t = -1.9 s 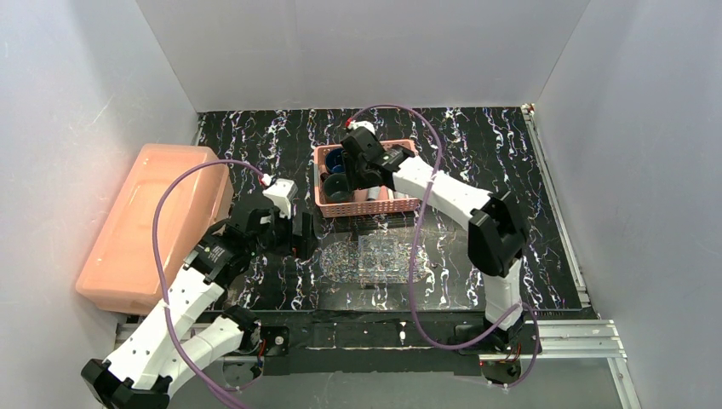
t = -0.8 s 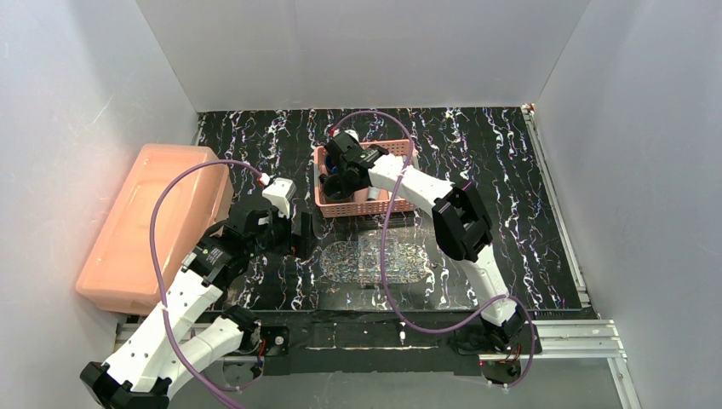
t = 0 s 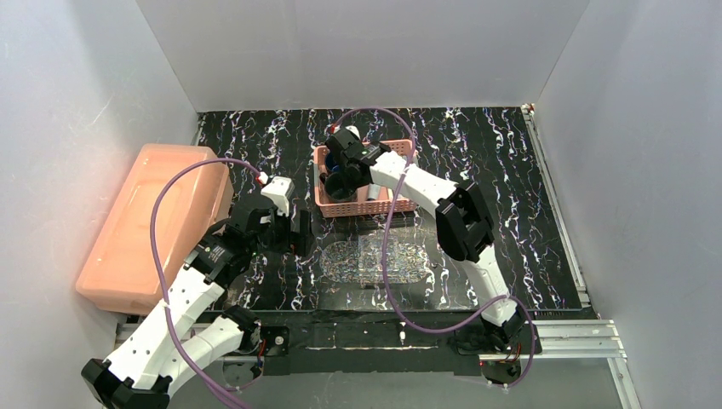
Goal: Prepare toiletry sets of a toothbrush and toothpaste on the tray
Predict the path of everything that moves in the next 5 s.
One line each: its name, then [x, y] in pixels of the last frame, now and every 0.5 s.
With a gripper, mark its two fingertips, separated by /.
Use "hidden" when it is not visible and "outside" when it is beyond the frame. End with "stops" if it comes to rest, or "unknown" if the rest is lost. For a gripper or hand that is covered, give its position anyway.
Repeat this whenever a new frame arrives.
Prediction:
dark green mug: [337, 184] [339, 174] [339, 187] [329, 213] [327, 243] [329, 251] [330, 258] stops
robot's left gripper: [283, 228]/[314, 237] [273, 224]/[306, 231] [248, 220]/[284, 220] [233, 222]/[270, 217] stops
robot's right gripper: [355, 183]/[358, 182] [354, 165]/[357, 164] [351, 177]/[353, 175] [332, 201]/[334, 198] [327, 220]/[327, 217] [330, 235]/[331, 232] stops

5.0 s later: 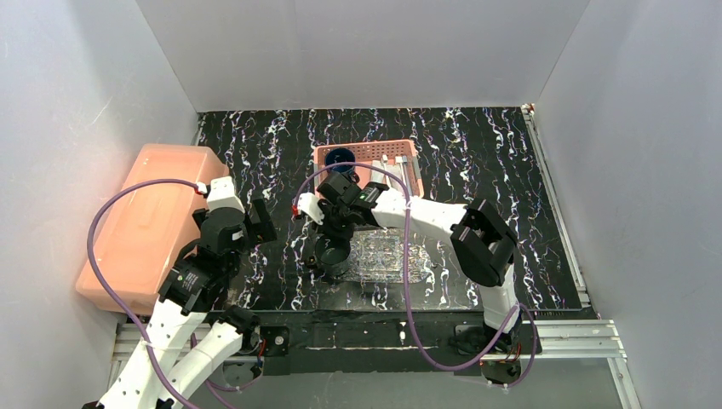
robot's right gripper: [333, 240]/[334, 237] [334, 239]/[335, 236] [336, 238]/[337, 235] [333, 238]/[336, 226] [330, 217]/[335, 199] [320, 176]/[332, 159] [324, 169]/[337, 158] [321, 166]/[332, 158] [324, 169]/[330, 165] [327, 165]/[328, 164] [333, 159]/[334, 159]

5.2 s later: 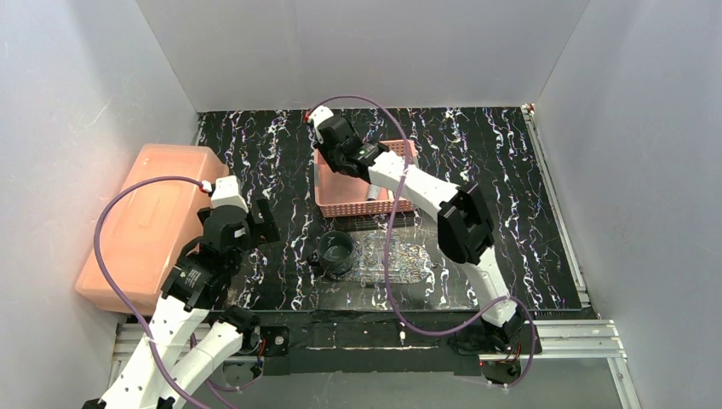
dark blue mug: hidden hidden [411, 201] [430, 227] [435, 250] [426, 256] [420, 254] stops
robot's right gripper: [334, 155]/[334, 154] [350, 154]/[350, 153] [391, 187]/[392, 186] [421, 225]/[422, 224] [423, 247]/[424, 246] [415, 249]/[415, 249] [407, 252]/[408, 251] [403, 251]/[404, 250] stops

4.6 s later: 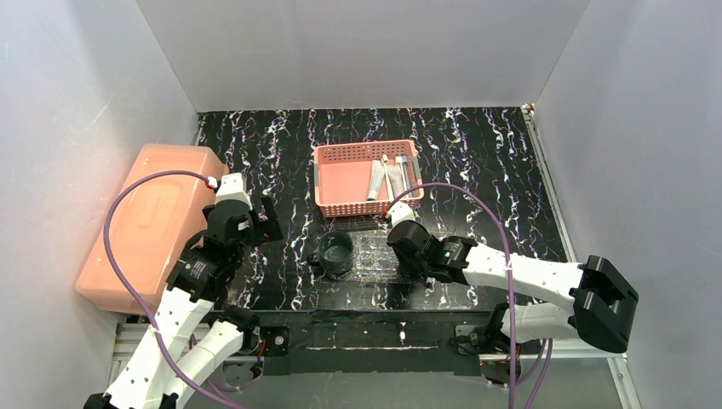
robot's right gripper: [402, 254]/[403, 253] [401, 254]/[404, 253] [401, 254]/[407, 251] [402, 249]/[410, 245] [386, 219]/[403, 211] [374, 196]/[395, 185] [370, 181]/[390, 173] [365, 178]/[387, 177] [363, 176]/[385, 178] [362, 178]/[383, 180] [368, 179]/[376, 180]

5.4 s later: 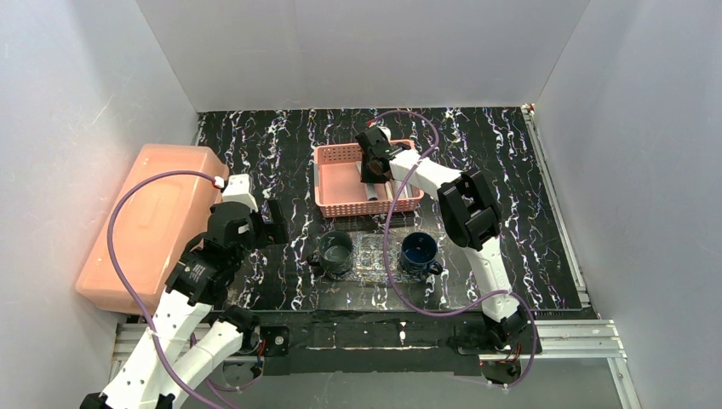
white toothpaste tube: [368, 182] [363, 172] [359, 162] [365, 164] [361, 169] [343, 174] [333, 175] [337, 173] [341, 182] [342, 199] [340, 220]
robot's left gripper: [251, 221]/[286, 220] [253, 222]/[288, 221] [274, 221]/[306, 224] [309, 218]/[334, 221] [339, 209]/[353, 212] [348, 208]/[357, 215] [352, 210]/[355, 217] [353, 211]/[354, 214] [355, 224]/[355, 227] [347, 243]/[349, 246] [324, 257]/[329, 263]
robot's right gripper: [365, 179]/[373, 180] [356, 173]/[362, 173] [356, 156]/[361, 156] [364, 163]/[368, 163] [360, 158]/[363, 159] [337, 173]/[339, 173] [333, 171]/[334, 171] [337, 169]/[338, 169] [347, 176]/[355, 172] [361, 175]/[381, 165] [363, 191]/[385, 180]

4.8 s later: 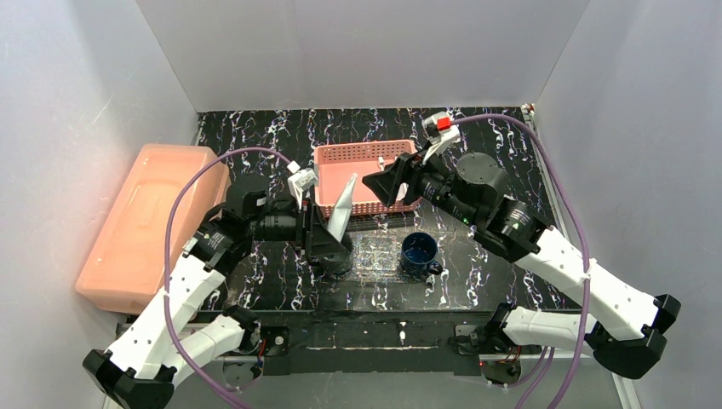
white toothpaste tube: [341, 210] [340, 232] [339, 233] [337, 231] [335, 230] [334, 229] [334, 228] [335, 230] [339, 233] [350, 232] [364, 227]
robot's left gripper: [341, 245]/[344, 249] [320, 259]/[325, 266] [310, 253]/[315, 262] [303, 247]/[308, 255] [300, 248]/[305, 256] [299, 248]/[305, 257] [300, 248]/[305, 257] [299, 247]/[305, 256] [299, 239]/[315, 264] [306, 243]/[327, 273] [305, 242]/[330, 270]
robot's right gripper: [364, 177]/[386, 166] [360, 191]/[381, 181] [350, 204]/[370, 197] [349, 220]/[367, 215] [340, 220]/[352, 217] [335, 220]/[344, 218] [336, 223]/[339, 222] [336, 221]/[336, 221] [342, 225]/[342, 225] [356, 222]/[356, 222] [369, 215]/[369, 215]

